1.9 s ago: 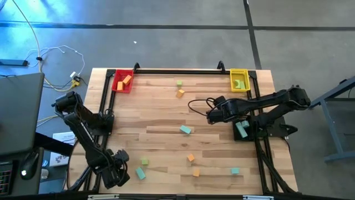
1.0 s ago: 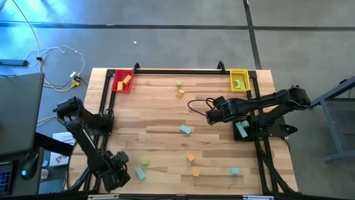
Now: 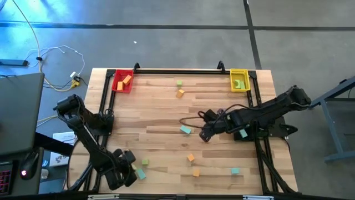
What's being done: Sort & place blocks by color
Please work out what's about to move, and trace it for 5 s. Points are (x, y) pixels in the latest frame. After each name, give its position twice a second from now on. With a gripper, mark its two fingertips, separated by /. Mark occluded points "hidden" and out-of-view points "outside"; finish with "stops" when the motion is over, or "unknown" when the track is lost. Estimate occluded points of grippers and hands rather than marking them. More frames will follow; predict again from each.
green block: (133, 167) (154, 157) (171, 142) (179, 129) (180, 123) (181, 119) (181, 117) (185, 110) (191, 101) hidden hidden
robot's left gripper: (132, 167)/(134, 170) (156, 156)/(156, 159) (174, 144)/(174, 147) (183, 125)/(182, 127) (183, 121)/(183, 124) (184, 119)/(183, 122) (184, 116)/(183, 120) (183, 108)/(183, 116) (177, 107)/(178, 114) (171, 113)/(172, 120) (170, 118)/(171, 126)
robot's right gripper: (201, 127)/(206, 122) (199, 136)/(202, 128) (194, 141)/(196, 131) (188, 135)/(190, 127) (183, 127)/(185, 119) (178, 123)/(181, 116) (179, 119)/(180, 115) (182, 112)/(183, 108) (189, 98)/(192, 95) (199, 85)/(202, 83) (214, 77)/(217, 76)

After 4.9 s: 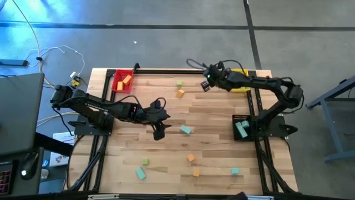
robot's right gripper: (211, 79)/(214, 77) (225, 74)/(228, 72) (234, 73)/(238, 72) (236, 74)/(241, 73) (236, 79)/(242, 77) (232, 94)/(237, 91) (227, 116)/(231, 112) (232, 136)/(235, 131) (239, 150)/(242, 144) (236, 171)/(237, 162) (237, 175)/(238, 166)

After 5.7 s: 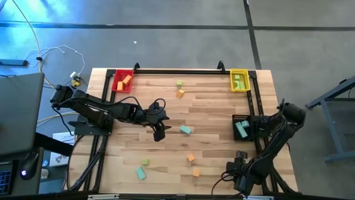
robot's left gripper: (169, 119)/(171, 127) (169, 119)/(171, 127) (169, 119)/(171, 127) (165, 126)/(166, 134) (169, 130)/(169, 139) stops
robot's right gripper: (233, 175)/(234, 166) (234, 175)/(234, 169) (229, 167)/(231, 163) (230, 142)/(233, 140) (234, 129)/(238, 127) (239, 128)/(243, 126) (238, 124)/(243, 121) (237, 122)/(242, 120) (238, 124)/(243, 122) (237, 124)/(243, 121) (229, 123)/(235, 120)

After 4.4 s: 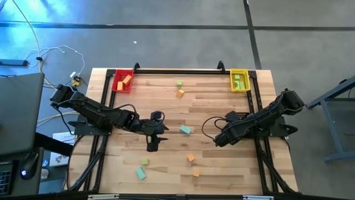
orange block: (191, 158) (191, 158) (191, 158) (191, 158) (191, 158) hidden hidden hidden hidden hidden (179, 132)
robot's left gripper: (169, 130)/(168, 139) (169, 130)/(168, 139) (166, 131)/(167, 139) (161, 142)/(162, 149) (157, 150)/(158, 157) (157, 149)/(158, 157) (157, 149)/(158, 157) (158, 148)/(159, 156) (161, 140)/(161, 149) (163, 132)/(164, 140) (169, 130)/(170, 139)
robot's right gripper: (238, 124)/(244, 121) (232, 123)/(239, 120) (205, 134)/(210, 128) (189, 149)/(189, 140) (190, 161)/(186, 151) (190, 164)/(187, 155) (192, 163)/(188, 155) (191, 161)/(189, 156) (188, 154)/(187, 150) (181, 140)/(181, 136) (177, 134)/(177, 129)

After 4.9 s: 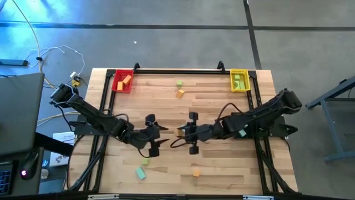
orange block: (179, 132) (176, 131) (174, 131) (174, 131) (175, 131) (167, 119) hidden hidden hidden hidden hidden
robot's left gripper: (168, 130)/(169, 139) (171, 126)/(173, 135) (173, 125)/(175, 134) (174, 125)/(175, 134) (175, 127)/(176, 132) (169, 116)/(170, 120) (153, 97)/(155, 101) (139, 84)/(142, 86) (129, 78)/(132, 79) (125, 74)/(128, 76) (124, 74)/(129, 76)
robot's right gripper: (178, 135)/(178, 130) (175, 134)/(176, 129) (174, 134)/(174, 129) (174, 134)/(174, 129) (175, 134)/(175, 128) (177, 129)/(178, 121) (179, 125)/(181, 117) (178, 128)/(180, 120) stops

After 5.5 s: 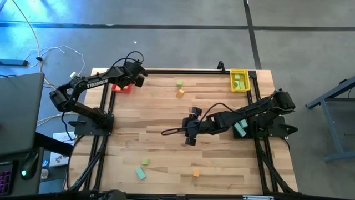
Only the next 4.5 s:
robot's left gripper: (124, 74)/(130, 76) (127, 76)/(132, 78) (138, 86)/(143, 90) (148, 105)/(151, 110) (146, 123)/(148, 128) (146, 130)/(148, 135) (148, 133)/(150, 139) stops
robot's right gripper: (182, 129)/(183, 122) (181, 129)/(184, 122) (181, 131)/(184, 124) (181, 132)/(184, 125) (181, 134)/(183, 127) (181, 129)/(184, 123) (182, 130)/(185, 124) (183, 130)/(186, 124) (183, 130)/(186, 126) (188, 130)/(189, 127)

